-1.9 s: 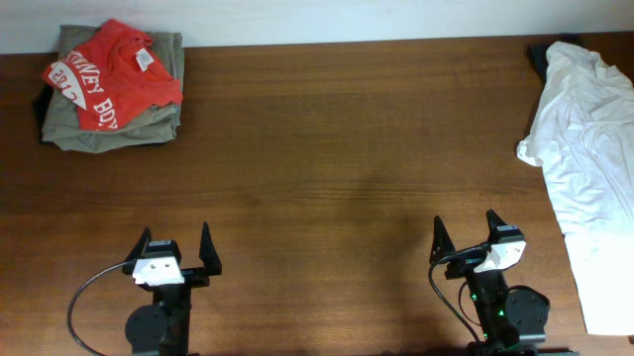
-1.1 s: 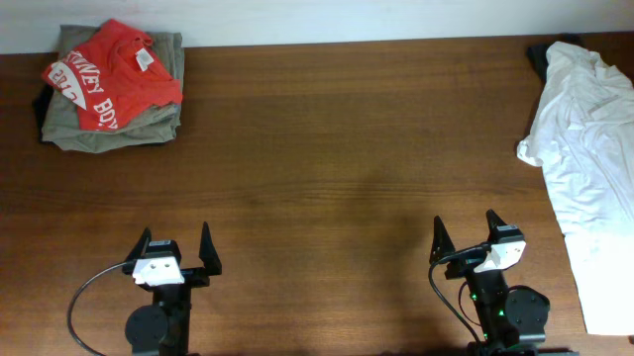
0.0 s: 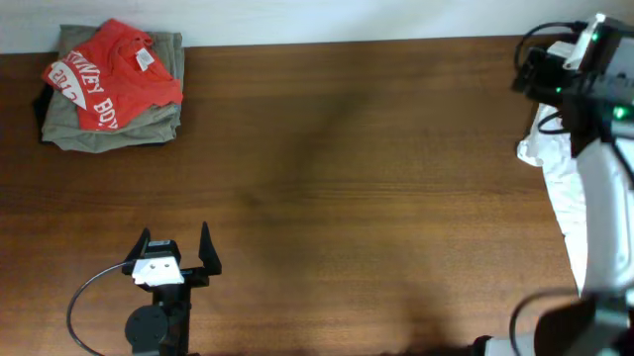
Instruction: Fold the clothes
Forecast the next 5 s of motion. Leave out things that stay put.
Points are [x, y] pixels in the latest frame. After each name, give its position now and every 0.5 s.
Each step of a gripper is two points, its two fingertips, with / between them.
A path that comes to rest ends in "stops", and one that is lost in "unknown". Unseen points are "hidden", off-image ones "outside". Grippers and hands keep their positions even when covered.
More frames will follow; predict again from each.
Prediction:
white T-shirt: [593, 173] [593, 173] [593, 173] [548, 173] [358, 176] [332, 183] stops
dark T-shirt with white lettering: [549, 166] [549, 166] [549, 166] [549, 166] [549, 166] [554, 167] [577, 173] [591, 177] stops
robot's left gripper: [149, 231]/[203, 225] [149, 231]/[203, 225] [149, 231]/[203, 225] [149, 231]/[203, 225] [149, 231]/[203, 225] [149, 231]/[203, 225] [149, 231]/[203, 225] [149, 231]/[203, 225] [149, 231]/[203, 225] [182, 191]/[238, 213] [251, 126]/[293, 132]
robot's right gripper: [523, 64]/[578, 80] [536, 138]/[564, 150] [532, 147]/[553, 157] [523, 130]/[523, 130] [209, 161]/[221, 151] [478, 123]/[482, 124] [512, 186]/[517, 189] [596, 182]/[602, 190] [421, 120]/[464, 132] [416, 112]/[458, 124] [415, 111]/[457, 124]

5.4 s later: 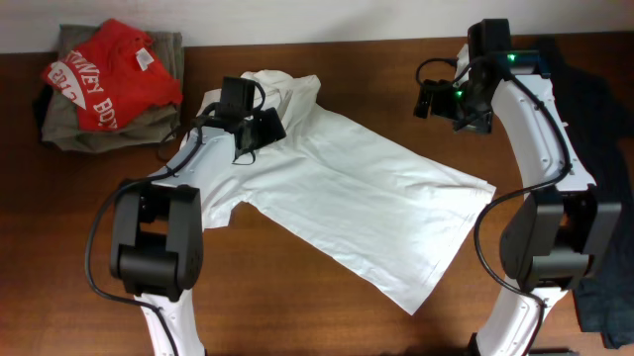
white T-shirt: [332, 183] [332, 183] [332, 183] [332, 183] [332, 183] [332, 183] [339, 181] [372, 196] [422, 211] [445, 211] [446, 211]
robot's left gripper: [241, 139]/[276, 124] [253, 144]/[271, 136] [263, 139]/[263, 139] [264, 138]/[264, 138] [264, 138]/[264, 138] [265, 137]/[265, 137] [265, 141]/[265, 141] [177, 106]/[177, 106] [161, 140]/[220, 134] [326, 230]/[375, 235] [362, 258]/[402, 258]
robot's right gripper: [415, 111]/[457, 124] [415, 111]/[457, 123] [415, 102]/[456, 114] [467, 176]/[515, 193] [456, 196]/[488, 209] [458, 199]/[474, 205] [469, 179]/[469, 179] [530, 123]/[530, 123] [551, 126]/[551, 126] [542, 112]/[544, 113] [542, 113]/[544, 114]

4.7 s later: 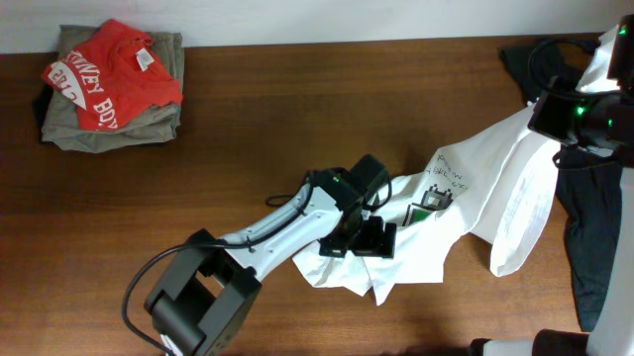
white T-shirt: [446, 211] [446, 211] [421, 199] [287, 223] [337, 156] [334, 155] [334, 155] [333, 157] [333, 161] [333, 165] [332, 171]
robot's left gripper: [343, 253]/[389, 255] [383, 257]/[385, 257] [309, 215]/[309, 215] [106, 214]/[106, 214] [215, 88]/[222, 84] [165, 129]/[214, 112] [224, 192]/[224, 192] [210, 220]/[210, 220] [204, 204]/[204, 204] [232, 194]/[232, 194] [211, 217]/[211, 217]
robot's right gripper: [542, 112]/[544, 113] [542, 113]/[544, 114] [541, 124]/[542, 124] [563, 118]/[563, 118] [430, 57]/[444, 62] [457, 106]/[499, 126] [469, 160]/[469, 160] [462, 188]/[462, 188] [486, 188]/[487, 189] [457, 178]/[458, 179] [446, 209]/[446, 209]

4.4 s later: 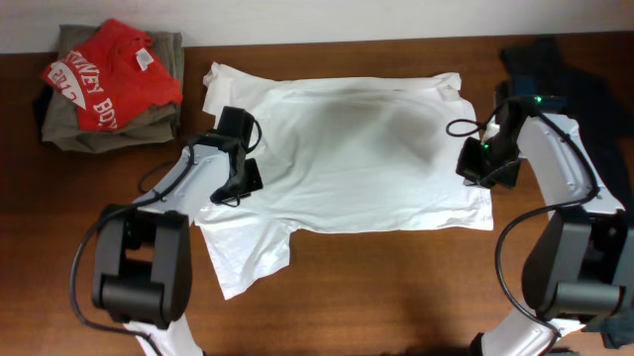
white T-shirt: [333, 164] [332, 170] [332, 176] stops
robot's left gripper: [238, 190]/[238, 190] [212, 212]/[212, 212] [191, 230]/[193, 228] [186, 130]/[227, 118] [195, 112]/[232, 105] [210, 112]/[219, 110] [215, 112]/[215, 112] stops
robot's right gripper: [464, 182]/[465, 182] [445, 206]/[445, 206] [477, 230]/[482, 233] [432, 160]/[473, 180] [421, 166]/[463, 183] [423, 164]/[465, 180] [451, 79]/[495, 88] [450, 85]/[478, 91] [450, 95]/[468, 98] [459, 96]/[459, 96] [458, 95]/[475, 99]

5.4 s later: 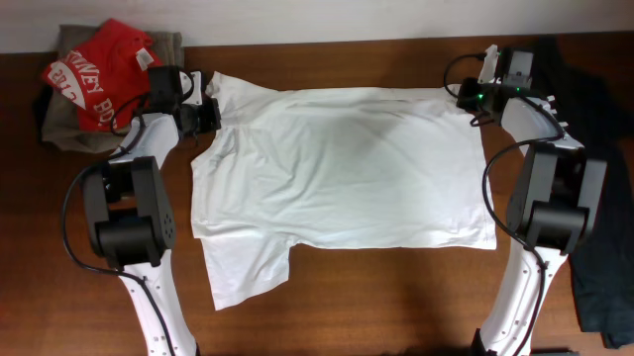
robot's left gripper: [215, 113]/[215, 113] [215, 113]/[215, 113] [215, 113]/[215, 113] [212, 116]/[212, 116] [195, 138]/[195, 138] [195, 139]/[195, 139] [195, 139]/[195, 139] [195, 137]/[195, 137] stops
robot's right gripper: [460, 92]/[470, 94] [451, 93]/[458, 94] [453, 95]/[466, 97] [468, 84]/[469, 84] [486, 83]/[487, 83] [410, 96]/[427, 102] [413, 99]/[428, 106] [451, 90]/[470, 98] [432, 90]/[452, 94] [440, 97]/[445, 98] [458, 98]/[458, 98]

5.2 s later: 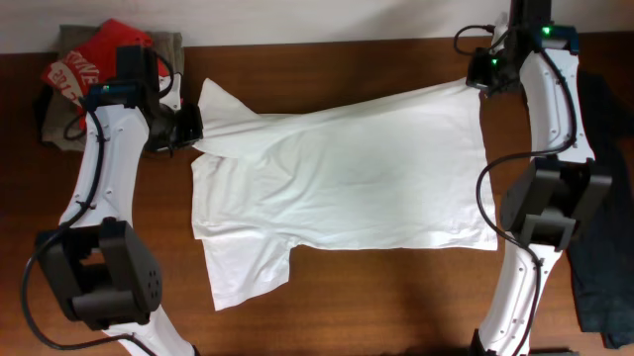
white T-shirt: [337, 184] [332, 194] [332, 194] [332, 194] [332, 194] [331, 194] [328, 194] [328, 194] [316, 198] [310, 199] [310, 199]
robot's left gripper: [196, 136]/[196, 136] [207, 189]/[207, 189] [196, 170]/[229, 161] [235, 153]/[241, 152] [200, 131]/[205, 130] [234, 165]/[237, 164] [171, 157]/[175, 156] [227, 185]/[228, 185] [192, 198]/[192, 198] [147, 140]/[180, 129] [181, 258]/[214, 241]
robot's right gripper: [475, 83]/[475, 83] [486, 124]/[486, 124] [454, 115]/[497, 126] [447, 136]/[468, 141] [449, 147]/[462, 150] [447, 147]/[462, 150] [451, 143]/[469, 147] [453, 171]/[466, 174] [472, 167]/[482, 169] [475, 107]/[522, 120] [463, 137]/[517, 152]

